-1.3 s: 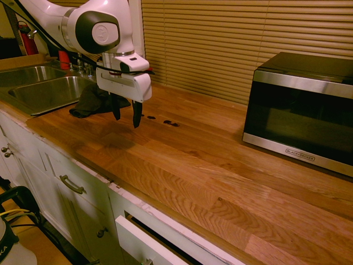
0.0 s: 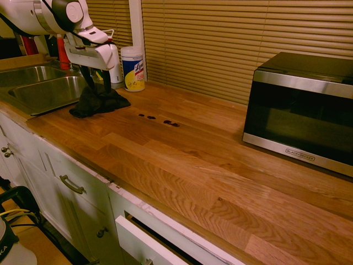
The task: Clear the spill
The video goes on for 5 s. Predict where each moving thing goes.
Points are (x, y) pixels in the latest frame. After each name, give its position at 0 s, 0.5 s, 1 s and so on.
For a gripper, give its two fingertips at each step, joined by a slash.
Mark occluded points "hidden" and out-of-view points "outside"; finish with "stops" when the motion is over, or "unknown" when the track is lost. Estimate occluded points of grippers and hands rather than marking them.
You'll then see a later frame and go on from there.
dark cloth: (99, 101) (99, 101) (99, 101) (99, 101) (100, 101) (101, 101) (109, 102) (125, 104) (145, 108) (165, 114) (180, 119)
robot gripper: (93, 91)/(108, 94) (89, 85)/(103, 88) (86, 84)/(100, 88) (89, 90)/(104, 93) (95, 94)/(107, 97) (101, 96)/(107, 98) (113, 98)/(117, 99) (131, 100)/(135, 101) (151, 104)/(155, 105) (172, 109)/(176, 111) (187, 114)/(191, 116)

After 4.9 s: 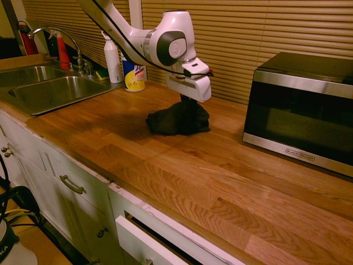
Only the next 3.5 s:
dark cloth: (179, 119) (183, 119) (150, 112) (127, 109) (109, 105) (103, 103) stops
robot gripper: (188, 115)/(191, 116) (186, 112)/(190, 113) (150, 102)/(154, 103) (125, 99)/(129, 100) (105, 97)/(109, 97) (99, 94)/(105, 95) (96, 91)/(108, 92) (96, 85)/(109, 86)

